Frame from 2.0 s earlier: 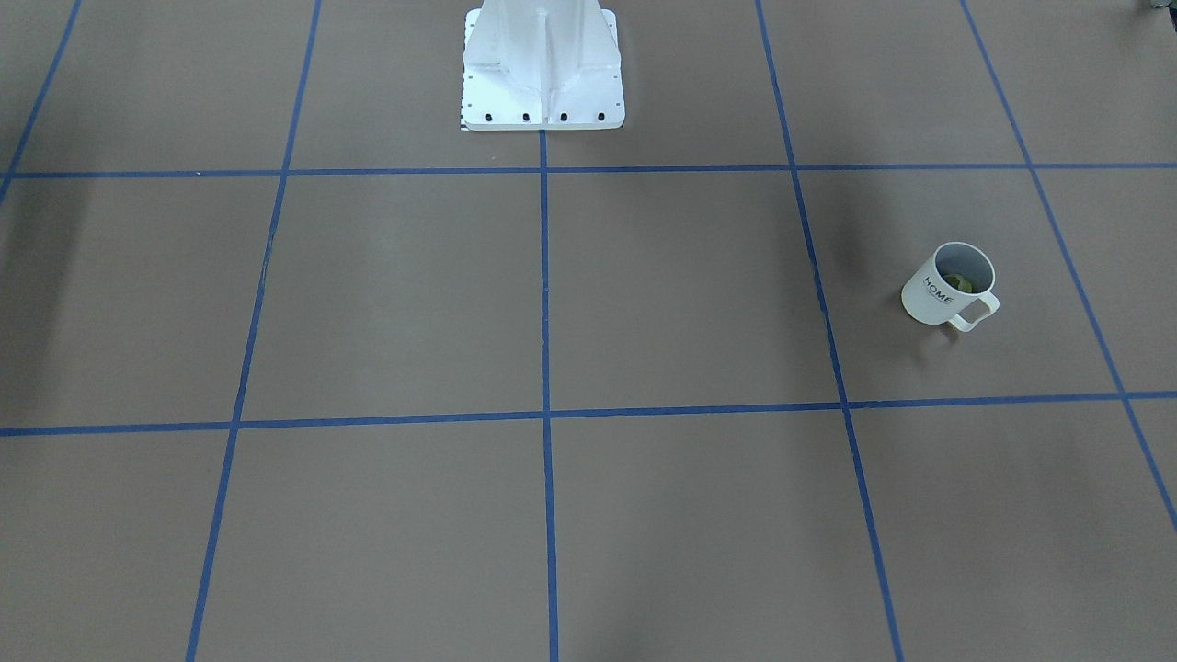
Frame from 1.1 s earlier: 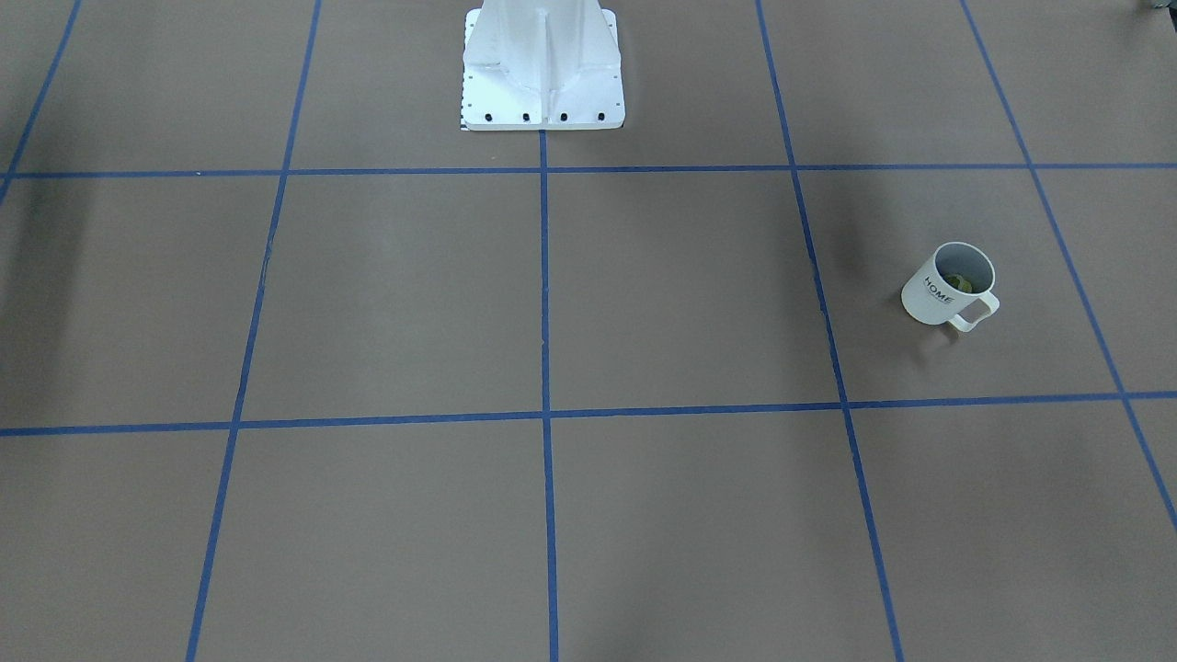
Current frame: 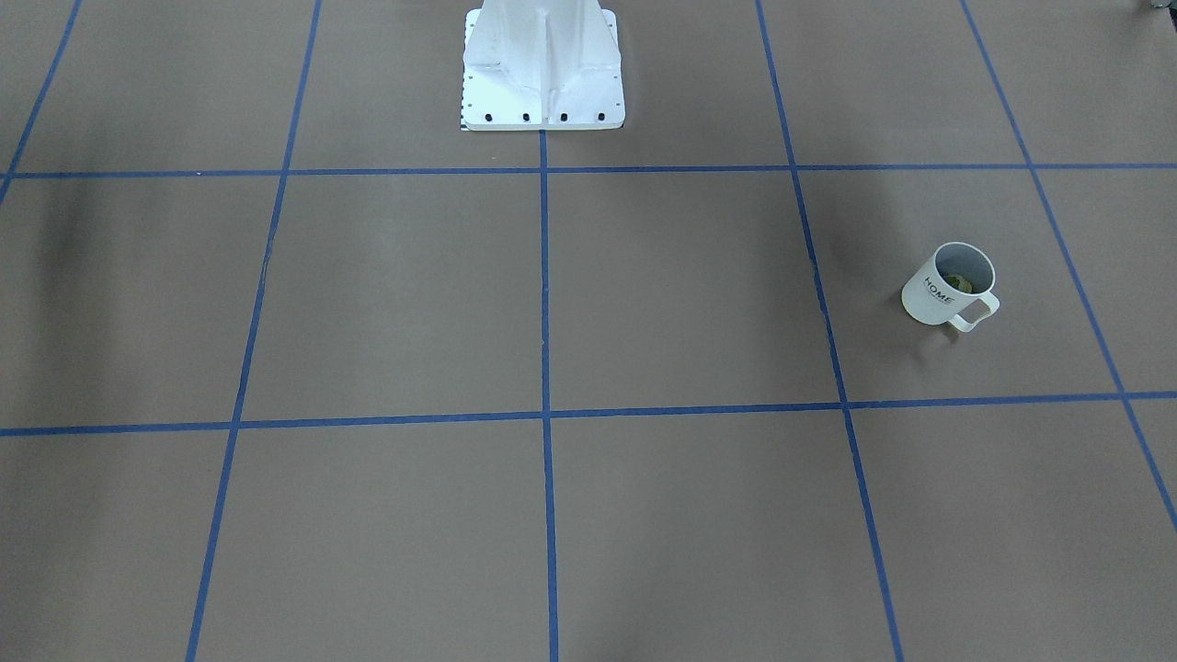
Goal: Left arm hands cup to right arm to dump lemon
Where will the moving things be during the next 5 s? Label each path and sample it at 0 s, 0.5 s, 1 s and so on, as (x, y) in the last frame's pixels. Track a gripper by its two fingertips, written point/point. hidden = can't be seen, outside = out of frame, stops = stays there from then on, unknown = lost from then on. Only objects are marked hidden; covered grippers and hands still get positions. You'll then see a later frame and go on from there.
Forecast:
white HOME mug: (949, 287) (949, 287) (949, 287) (949, 287) (949, 287) (939, 281) (929, 275) (900, 283) (836, 301) (750, 297) (664, 293)
robot's left gripper: outside outside/(1125, 281) (1095, 275)/(1038, 275) (1036, 269)/(983, 271) (1012, 272)/(963, 275) (983, 269)/(980, 269) (976, 255)/(974, 255) (940, 272)/(938, 272) (879, 291)/(876, 291) (779, 286)/(777, 286) (703, 282)/(700, 282)
robot's right gripper: outside outside outside outside outside outside outside (108, 303)/(18, 360) (257, 332)/(172, 391) (403, 300)/(338, 356) (521, 239)/(462, 285)

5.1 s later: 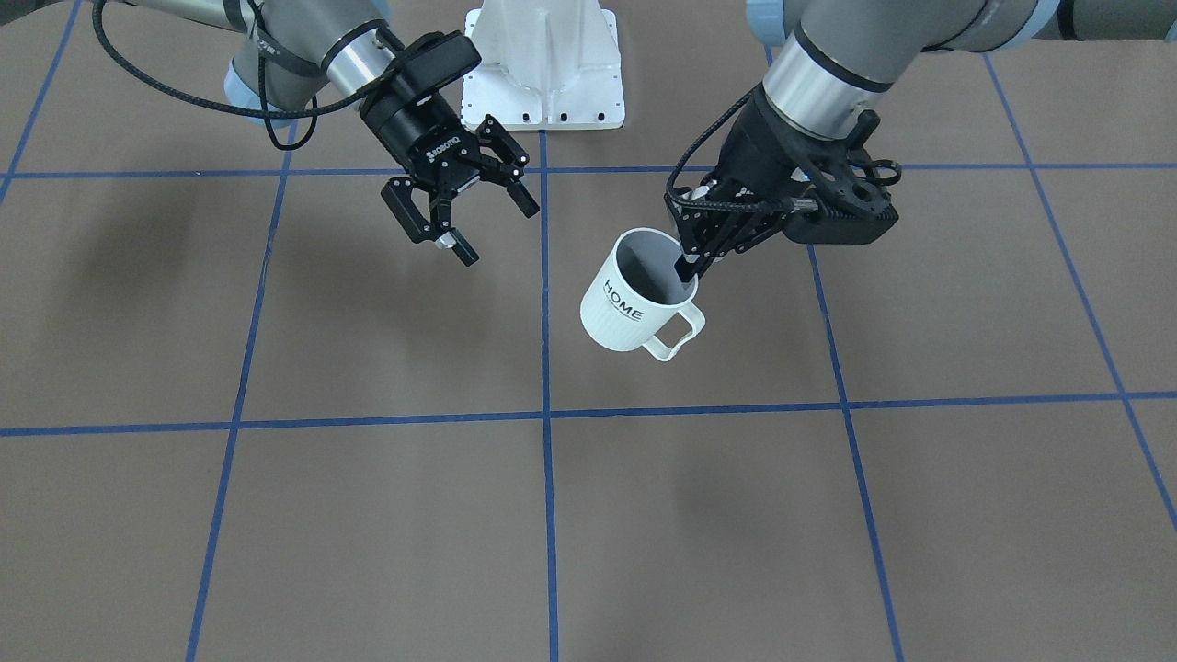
white HOME mug: (640, 292) (603, 270) (579, 249) (564, 228) (550, 207) (539, 196) (532, 192) (533, 193) (525, 200) (460, 244) (374, 303)
yellow-green lemon: hidden hidden hidden hidden hidden hidden hidden (528, 197) (520, 204) (461, 245) (383, 299)
robot's left gripper: (688, 279)/(686, 279) (650, 262)/(648, 262) (617, 236)/(614, 236) (600, 217)/(598, 217) (593, 195)/(590, 195) (579, 183)/(577, 183) (571, 178)/(569, 178) (590, 173)/(557, 167) (669, 182)/(593, 166) (805, 227)/(730, 217) (978, 249)/(899, 238)
robot's right gripper: (538, 225)/(480, 270) (564, 202)/(506, 245) (568, 199)/(509, 242) (569, 198)/(510, 241) (569, 200)/(510, 243) (570, 199)/(512, 242) (571, 199)/(514, 241) (569, 203)/(517, 242) (562, 209)/(510, 247) (519, 261)/(455, 297) (419, 340)/(340, 367)

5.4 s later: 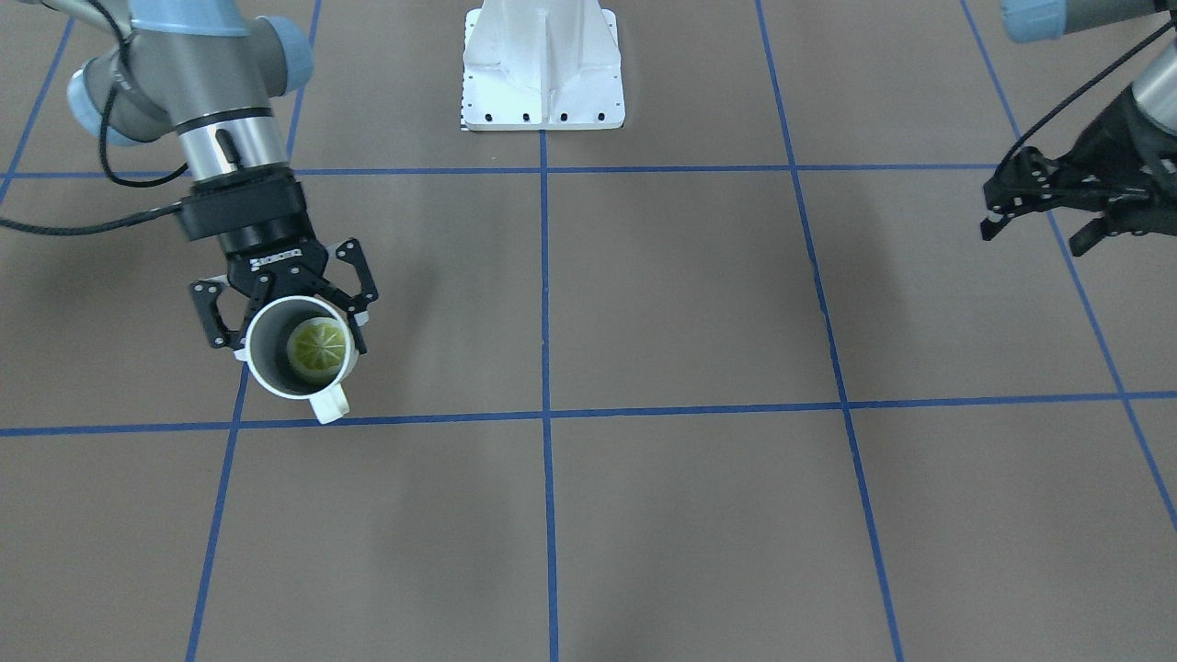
white HOME mug: (300, 353) (140, 349) (26, 346) hidden hidden hidden hidden hidden hidden hidden hidden
robot's left gripper: (1129, 247)/(1045, 230) outside/(1170, 197) outside outside outside stops
robot's right gripper: (301, 374)/(217, 401) (133, 365)/(48, 387) outside outside outside outside outside outside outside outside outside

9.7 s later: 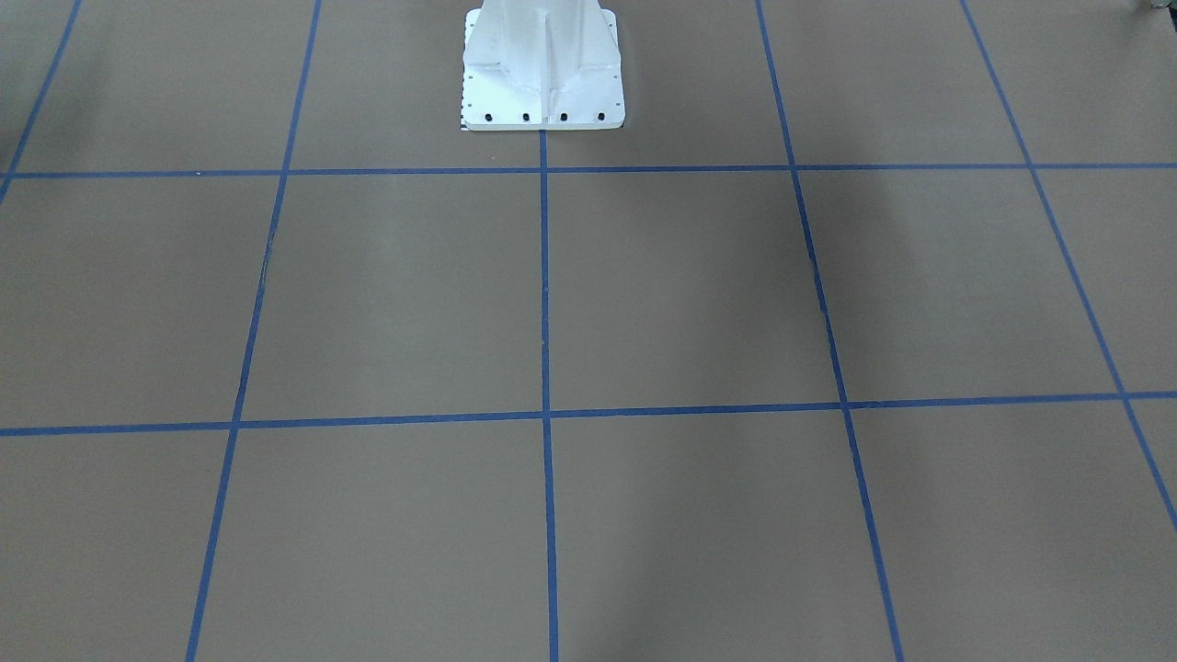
white HOME mug: hidden hidden hidden hidden (169, 424) (347, 419) (436, 406) (524, 394) (553, 372) (562, 357) (570, 342)
robot's left gripper: outside outside outside/(1175, 180) outside/(1150, 193) (1090, 241)/(1012, 224) (932, 237)/(861, 227) (838, 245)/(766, 240) (767, 285)/(695, 294) (718, 310)/(644, 322) (694, 305)/(621, 316) (661, 309)/(601, 319)
robot's right gripper: outside outside outside (35, 390)/outside (242, 432)/(166, 476) (408, 426)/(338, 464) (513, 422)/(444, 457) (575, 405)/(505, 437) (588, 388)/(521, 417) (596, 371)/(535, 395) (604, 356)/(544, 379)

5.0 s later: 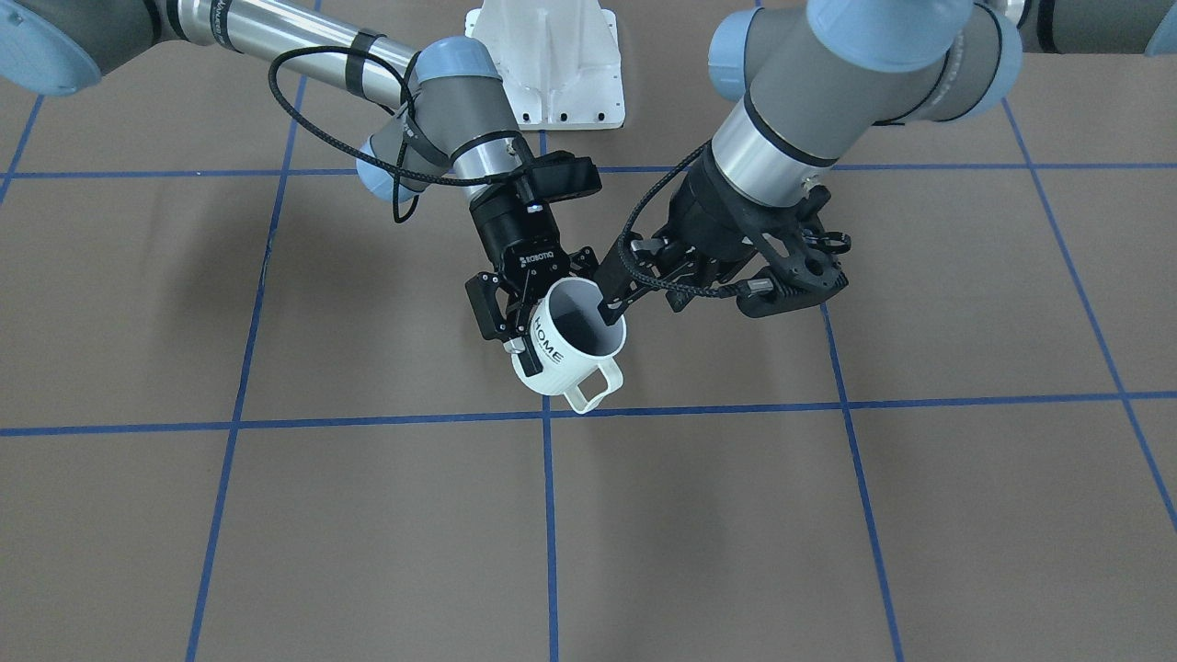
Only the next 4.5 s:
white HOME mug: (570, 342) (573, 335) (577, 328) (575, 324) (573, 324) (571, 325) (569, 325) (581, 335) (600, 348) (611, 355)
robot's left gripper: (661, 309)/(601, 319) (641, 309)/(593, 315) (630, 307)/(589, 312) (618, 310)/(600, 312) (616, 311)/(605, 313) (614, 312)/(610, 313) (615, 312)/(611, 313) (617, 315)/(613, 315) (651, 338)/(647, 338) (738, 350)/(734, 351)
robot's right gripper: (604, 356)/(544, 379) (610, 348)/(549, 372) (613, 343)/(552, 367) (612, 342)/(551, 367) (613, 329)/(543, 356) (605, 326)/(534, 353) (584, 312)/(512, 339) (557, 285)/(487, 311) (528, 282)/(454, 309) (471, 344)/(390, 372)

